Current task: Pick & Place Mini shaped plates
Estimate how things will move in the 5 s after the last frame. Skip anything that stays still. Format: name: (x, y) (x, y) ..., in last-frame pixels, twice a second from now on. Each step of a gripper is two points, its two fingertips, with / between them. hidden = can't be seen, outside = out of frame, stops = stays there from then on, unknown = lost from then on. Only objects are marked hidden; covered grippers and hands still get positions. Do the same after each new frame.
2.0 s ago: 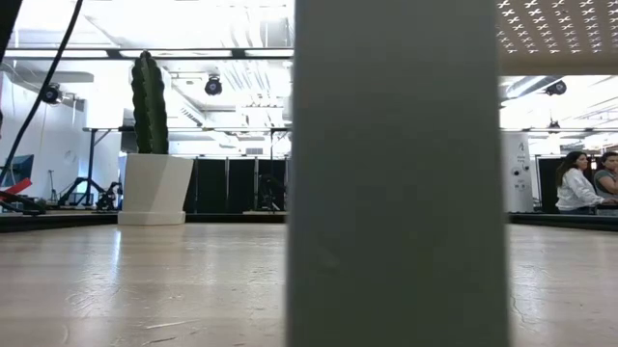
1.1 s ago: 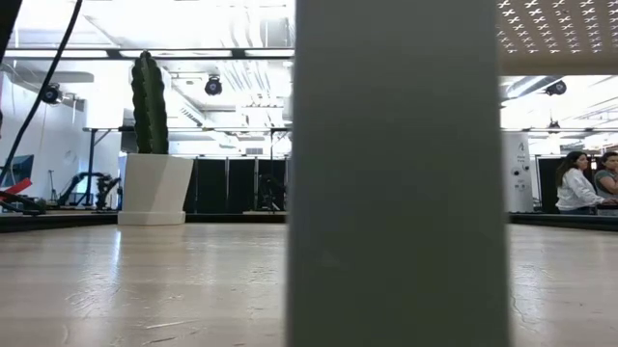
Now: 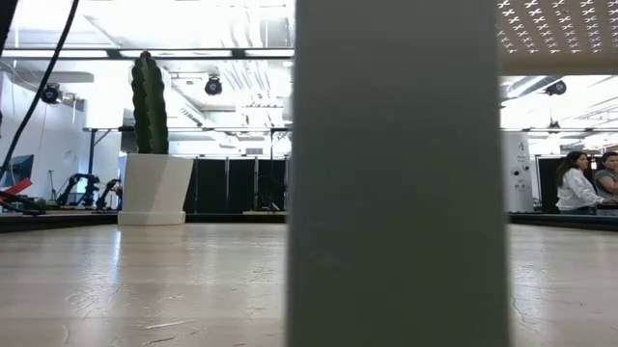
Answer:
left gripper: outside outside (323, 96)/(338, 93) (307, 169)/(326, 166) (314, 195)/(333, 193) (311, 217)/(330, 215) (311, 226)/(329, 225) (314, 229)/(325, 229) (316, 226)/(322, 226) (315, 219)/(321, 219) (315, 197)/(321, 197)

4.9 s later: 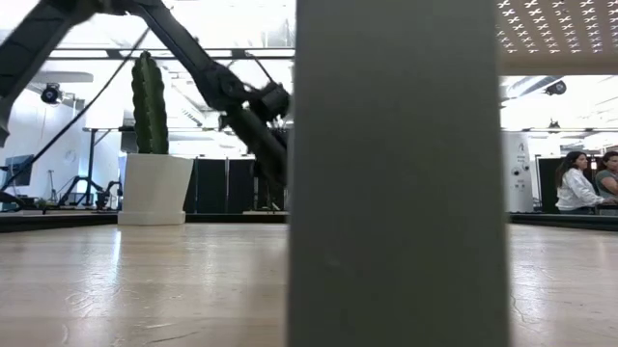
left gripper: (315, 214)/(321, 214) (316, 129)/(322, 129) outside outside outside outside outside outside outside outside outside

